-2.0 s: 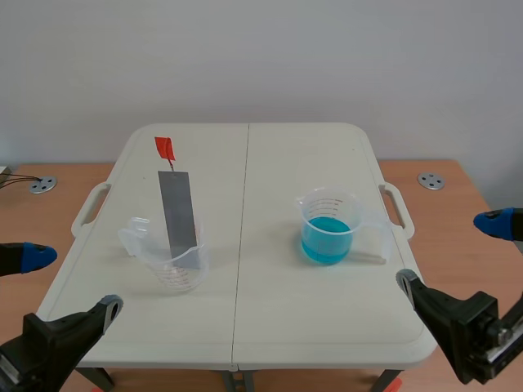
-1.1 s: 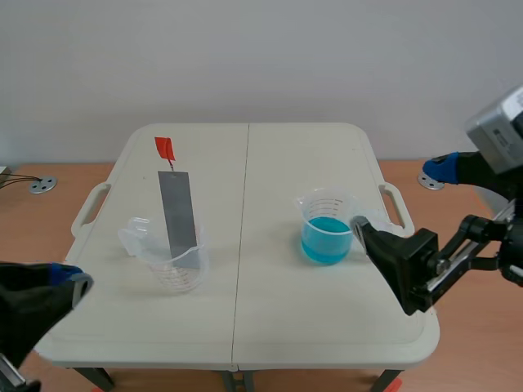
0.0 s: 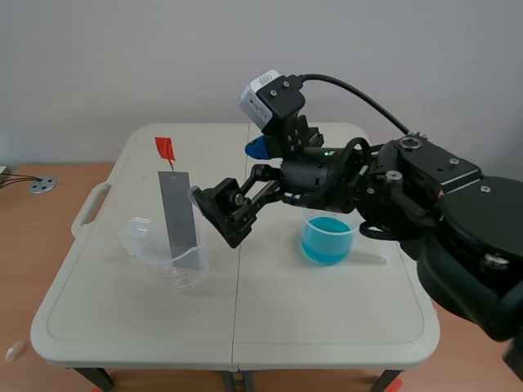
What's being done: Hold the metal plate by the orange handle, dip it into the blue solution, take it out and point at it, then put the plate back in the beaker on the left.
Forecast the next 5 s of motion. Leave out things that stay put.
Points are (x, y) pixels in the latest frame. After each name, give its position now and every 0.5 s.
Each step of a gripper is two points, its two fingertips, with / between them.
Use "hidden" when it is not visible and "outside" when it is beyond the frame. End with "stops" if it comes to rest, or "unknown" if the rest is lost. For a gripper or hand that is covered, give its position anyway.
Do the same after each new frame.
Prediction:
metal plate with orange handle: (177, 209) (177, 209) (177, 209) (175, 210) (168, 210) (154, 208) (156, 180) (168, 136) (246, 95) (316, 68) (349, 98)
robot's left gripper: outside outside outside outside outside outside outside outside outside outside (106, 166)/(106, 166)
robot's right gripper: (199, 190)/(251, 152) (155, 180)/(206, 144) (143, 159)/(184, 132) (150, 159)/(168, 146) (158, 151)/(159, 150) (129, 151)/(131, 150) (147, 137)/(148, 136) (153, 59)/(154, 58) outside outside (375, 19)/(377, 18)

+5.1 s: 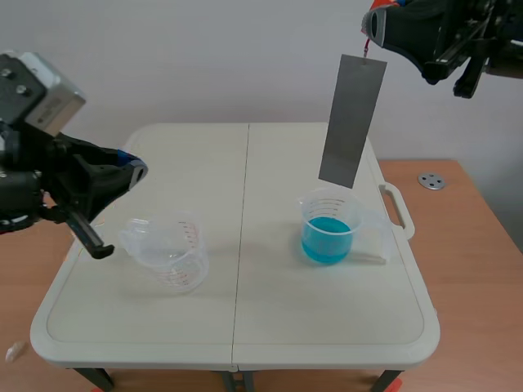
metal plate with orange handle: (355, 104) (358, 107) (358, 107) (358, 106) (356, 104) (357, 108) (344, 132) (351, 145) (344, 169) (336, 194) (337, 200)
robot's left gripper: (141, 172)/(141, 172) (266, 177)/(266, 177) (291, 176)/(291, 176) (295, 179)/(295, 179) (286, 174)/(286, 174) (162, 141)/(162, 141) (8, 252)/(8, 252) outside outside outside outside
robot's right gripper: (376, 21)/(377, 20) (378, 27)/(379, 26) (378, 27)/(379, 26) (378, 27)/(379, 26) (379, 24)/(380, 23) (377, 29)/(379, 28) (362, 62)/(363, 61) (369, 80)/(371, 80) (355, 111)/(356, 111) (349, 145)/(351, 144) (351, 157)/(352, 156)

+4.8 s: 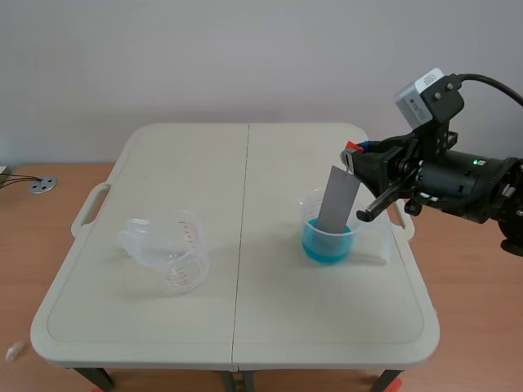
metal plate with orange handle: (336, 200) (337, 200) (337, 200) (337, 200) (337, 200) (338, 196) (338, 173) (338, 151) (348, 120) (362, 90) (364, 88)
robot's left gripper: outside outside outside outside outside outside outside outside outside (47, 221)/(47, 221) (164, 192)/(164, 192)
robot's right gripper: (350, 156)/(351, 155) (351, 157)/(352, 156) (351, 157)/(352, 156) (351, 157)/(352, 156) (351, 158)/(352, 157) (351, 158)/(352, 157) (347, 140)/(348, 139) (349, 96)/(351, 95) (368, 45)/(370, 44) outside (394, 1)/(396, 0)

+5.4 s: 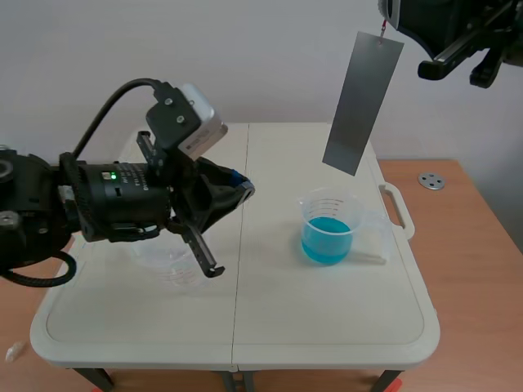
metal plate with orange handle: (365, 87) (366, 86) (364, 86) (362, 87) (362, 88) (361, 88) (352, 87) (310, 79) (247, 83) (188, 83) (163, 96)
robot's left gripper: (250, 192)/(250, 192) (290, 175)/(290, 175) (297, 171)/(297, 171) (285, 173)/(285, 173) (149, 206)/(149, 206) outside outside outside outside outside outside
robot's right gripper: outside outside outside outside outside outside (378, 3)/(380, 2) outside outside outside (126, 21)/(128, 20)

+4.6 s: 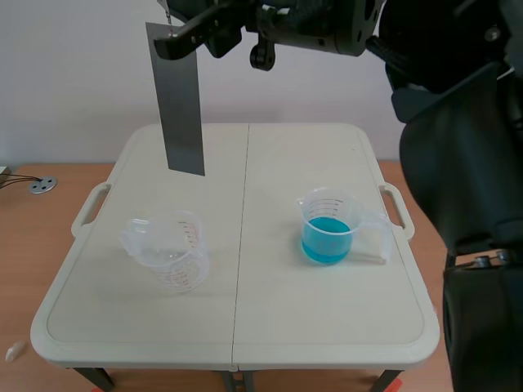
metal plate with orange handle: (177, 82) (160, 99) (143, 115) (127, 133) (144, 166) (159, 194) (162, 213) (164, 225) (172, 220) (176, 219) (177, 218)
robot's right gripper: outside (125, 25)/(127, 24) (103, 36)/(105, 35) (107, 46)/(109, 45) (124, 92)/(126, 91) (144, 131)/(145, 130) (138, 158)/(140, 157) (144, 175)/(145, 174) (136, 195)/(175, 167) (187, 168)/(242, 145) (222, 146)/(277, 116)

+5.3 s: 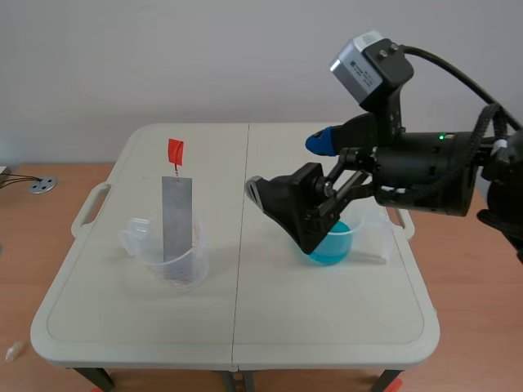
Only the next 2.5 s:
robot's left gripper: outside outside/(76, 170) (87, 143)/(161, 195) (97, 144)/(169, 198) stops
robot's right gripper: (257, 185)/(311, 147) (339, 213)/(387, 167) (376, 225)/(425, 179) (379, 237)/(427, 185) (378, 232)/(427, 180) (378, 232)/(427, 180)

